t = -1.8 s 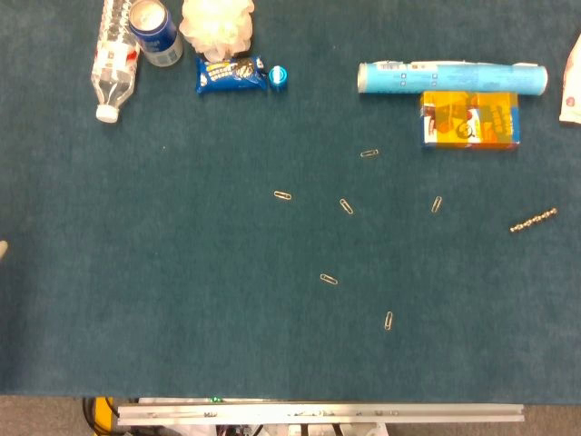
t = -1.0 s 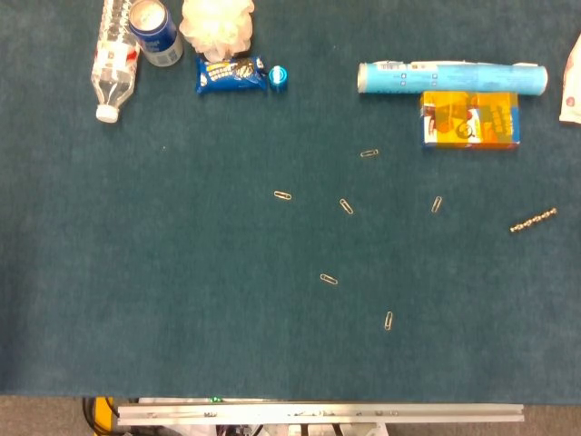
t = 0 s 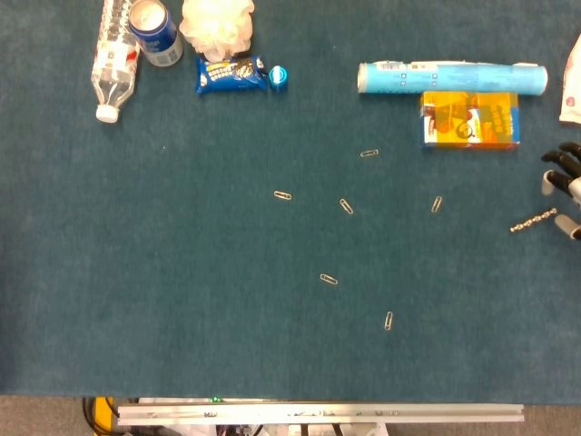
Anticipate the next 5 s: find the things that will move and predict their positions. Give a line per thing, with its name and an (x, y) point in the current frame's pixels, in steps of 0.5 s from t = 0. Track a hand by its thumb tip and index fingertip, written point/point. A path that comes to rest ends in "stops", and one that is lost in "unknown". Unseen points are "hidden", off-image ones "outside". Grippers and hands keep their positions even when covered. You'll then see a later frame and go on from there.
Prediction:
right robot hand: (558, 219)/(546, 191) (550, 230)/(537, 203) (542, 234)/(528, 210) (535, 237)/(522, 216) (531, 236)/(519, 218) (527, 236)/(517, 220) (524, 236)/(515, 222) (521, 236)/(513, 223) stops

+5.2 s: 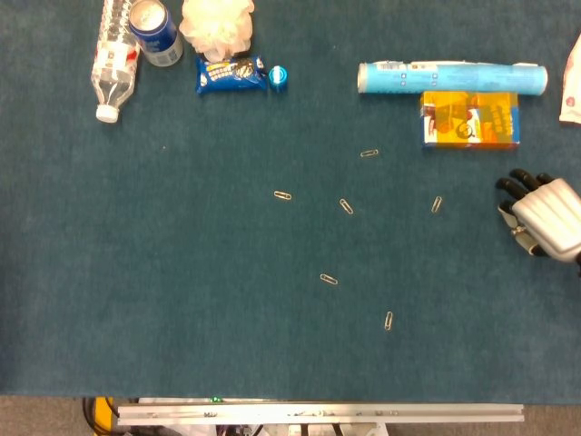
beaded metal magnet stick: (531, 223) (519, 222) (492, 211) (461, 207) (445, 207) (426, 199) (392, 202) (367, 205) (359, 206) stops
metal paper clip: (437, 204) (437, 204) (437, 204) (437, 204) (437, 206) (419, 198) (384, 202) (360, 207) (352, 209) stops
right robot hand: (517, 235)/(514, 225) (511, 232)/(507, 222) (492, 219)/(488, 209) (464, 213)/(460, 203) (449, 213)/(444, 203) (431, 206)/(425, 195) (397, 208)/(391, 198) (371, 212)/(365, 202) (364, 212)/(357, 203) stops

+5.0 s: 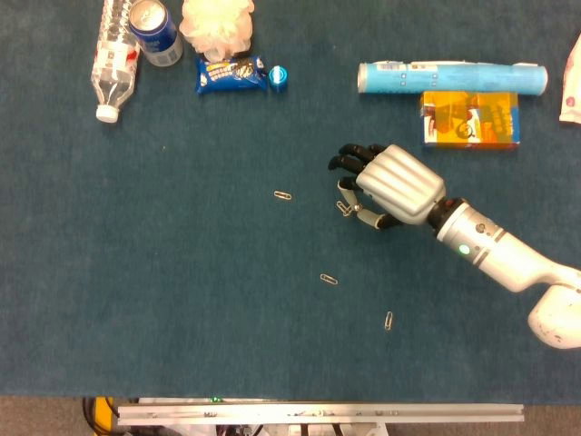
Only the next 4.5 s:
beaded metal magnet stick: (355, 208) (361, 204) (406, 198) (451, 200) (488, 201) (496, 203) (499, 205) (494, 205) (483, 203) (483, 203)
metal paper clip: (350, 210) (353, 207) (399, 198) (444, 200) (482, 201) (489, 205) (491, 207) (493, 215) (489, 223) (489, 223)
metal paper clip: (343, 208) (347, 204) (391, 195) (437, 196) (476, 198) (482, 201) (483, 203) (490, 212) (491, 219) (491, 219)
right robot hand: (360, 213)/(353, 203) (366, 210)/(360, 201) (410, 204)/(404, 193) (457, 206)/(450, 195) (493, 208)/(486, 196) (501, 210)/(494, 198) (503, 211)/(497, 200) (508, 214)/(493, 191) (523, 212)/(499, 168) (542, 205)/(523, 156)

